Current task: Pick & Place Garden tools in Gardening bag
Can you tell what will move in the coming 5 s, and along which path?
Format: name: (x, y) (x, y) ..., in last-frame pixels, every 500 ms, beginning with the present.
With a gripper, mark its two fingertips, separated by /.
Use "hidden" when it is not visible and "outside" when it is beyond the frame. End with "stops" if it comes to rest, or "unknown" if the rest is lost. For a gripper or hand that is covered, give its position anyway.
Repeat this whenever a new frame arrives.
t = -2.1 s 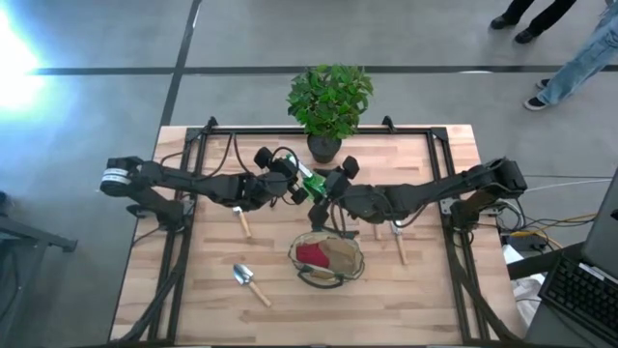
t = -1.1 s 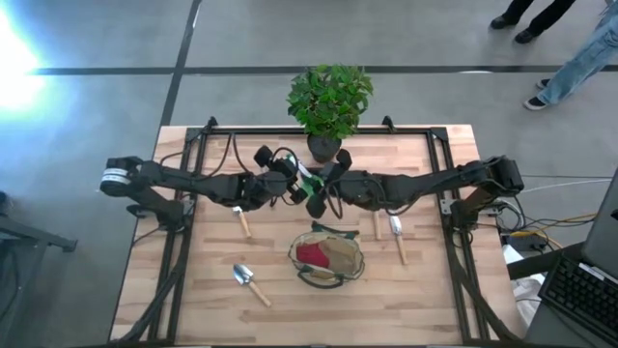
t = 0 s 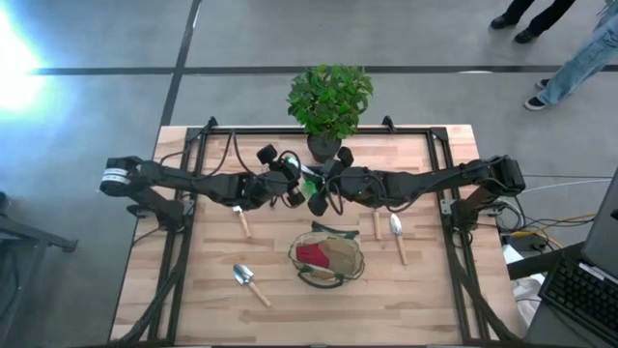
green spray bottle: (309, 181) (310, 181) (311, 180) (318, 181) (327, 189) (335, 203) (336, 226) (336, 239) (336, 242) (336, 247) (336, 253)
robot's left gripper: (298, 161)/(302, 167) (296, 157)/(303, 172) (284, 150)/(292, 166) (266, 149)/(275, 164) (256, 152)/(267, 166) stops
robot's right gripper: (305, 172)/(306, 170) (306, 172)/(307, 170) (308, 172)/(310, 170) (314, 171)/(315, 168) (324, 179)/(325, 176) (333, 198)/(334, 195) (339, 223)/(339, 219) (340, 231)/(340, 228) (343, 234)/(343, 232) (344, 243)/(344, 240) (341, 246)/(341, 244)

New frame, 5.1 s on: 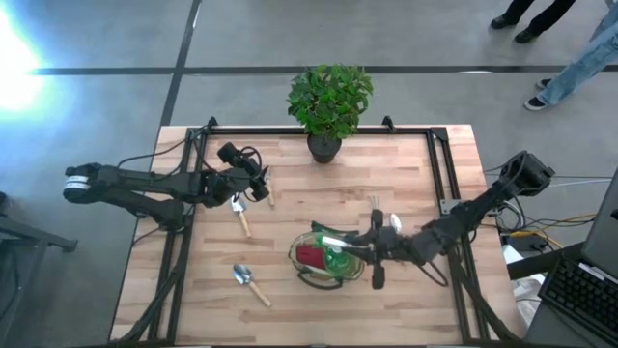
green spray bottle: (336, 254) (340, 256) (344, 257) (345, 259) (345, 261) stops
robot's left gripper: (256, 152)/(267, 166) (256, 152)/(267, 166) (256, 152)/(267, 166) (256, 152)/(267, 166) (256, 152)/(267, 166) (256, 152)/(267, 166) (256, 151)/(267, 165) (257, 153)/(268, 167) (242, 159)/(256, 167) (244, 160)/(258, 167) (247, 169)/(260, 175)
robot's right gripper: (342, 247)/(342, 245) (346, 249)/(346, 246) (348, 247)/(348, 245) (347, 251)/(347, 248) (345, 256)/(345, 254) (346, 258)/(346, 253) (351, 259)/(351, 253) (358, 240)/(359, 235) (361, 219)/(362, 215) stops

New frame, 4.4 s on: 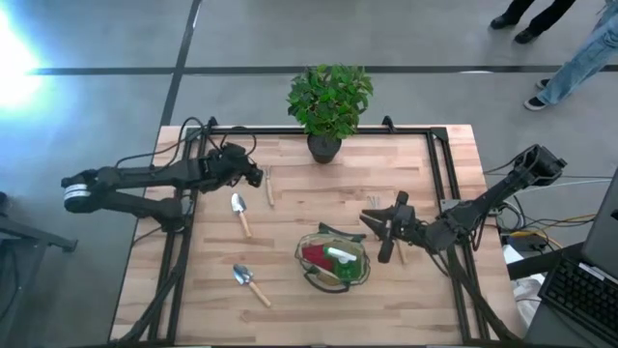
robot's left gripper: (242, 159)/(256, 165) (246, 167)/(260, 173) (258, 174)/(270, 181) (261, 179)/(272, 185) (260, 177)/(271, 181) (266, 178)/(277, 182) (268, 179)/(278, 183) (269, 181)/(276, 184) (271, 182)/(273, 183) (271, 182)/(273, 183) (278, 175)/(280, 177)

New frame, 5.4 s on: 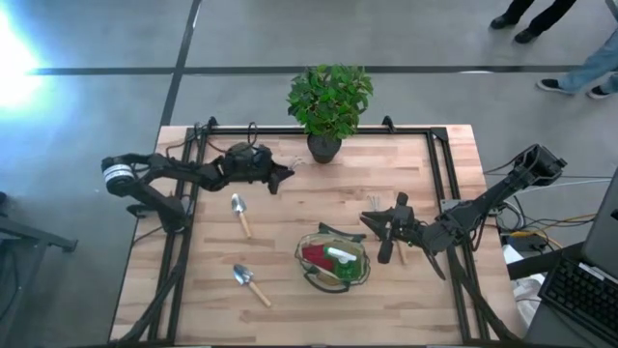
small hand rake with wooden handle: (287, 172) (292, 176) (297, 177) (298, 183) (296, 203) (294, 217) (290, 223) (294, 215) (311, 188) stops
robot's left gripper: (292, 171)/(293, 173) (302, 174)/(302, 178) (304, 175)/(305, 179) (302, 175)/(304, 179) (305, 199)/(306, 203) (296, 221)/(295, 227) (292, 226)/(290, 231) (303, 211)/(303, 216) (312, 186)/(314, 191) (311, 180)/(314, 184) (315, 185)/(317, 189)
robot's right gripper: (360, 218)/(361, 214) (360, 217)/(361, 214) (360, 217)/(361, 214) (359, 212)/(360, 209) (359, 211)/(360, 208) (359, 211)/(360, 208) (359, 210)/(360, 207) (352, 210)/(354, 207) (330, 204)/(333, 201) (321, 198)/(329, 190) (316, 193)/(324, 185)

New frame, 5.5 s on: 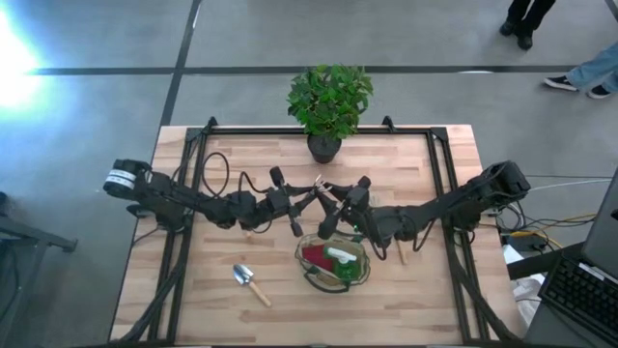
small hand rake with wooden handle: (316, 190) (316, 192) (317, 192) (317, 193) (317, 193) (317, 193) (324, 195) (348, 204) (361, 246) (376, 278) (373, 274)
robot's left gripper: (317, 189)/(319, 194) (317, 189)/(319, 194) (318, 191)/(320, 198) (320, 192)/(324, 204) (319, 189)/(325, 210) (318, 189)/(324, 209) (307, 185)/(313, 206) (287, 181)/(293, 201) (279, 178)/(285, 197) stops
robot's right gripper: (315, 188)/(321, 182) (316, 188)/(316, 187) (316, 188)/(316, 188) (316, 188)/(316, 188) (316, 188)/(316, 188) (316, 189)/(316, 188) (323, 192)/(323, 192) (345, 205)/(346, 204) (361, 247)/(361, 246) (375, 280)/(375, 280) (375, 276)/(375, 275)

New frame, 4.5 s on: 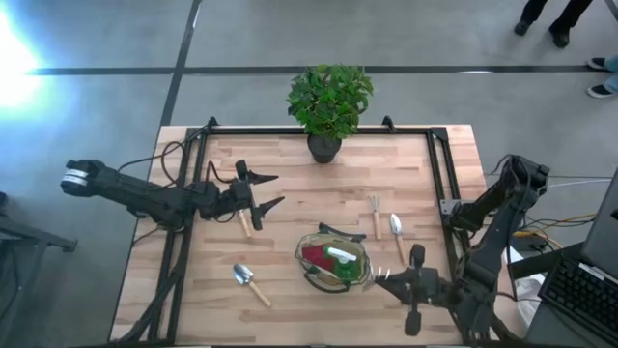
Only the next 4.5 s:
small hand rake with wooden handle: (376, 278) (373, 274) (371, 269) (370, 268) (369, 268) (365, 273) (362, 276) (363, 277) (362, 277) (365, 272)
robot's right gripper: (375, 280)/(375, 280) (375, 276)/(375, 275) (372, 266)/(372, 266) (371, 263)/(371, 263) (370, 264)/(370, 264) (366, 269)/(366, 269) (362, 275)/(362, 275) (360, 276)/(361, 273) (354, 281)/(357, 271) (359, 277)/(363, 267)

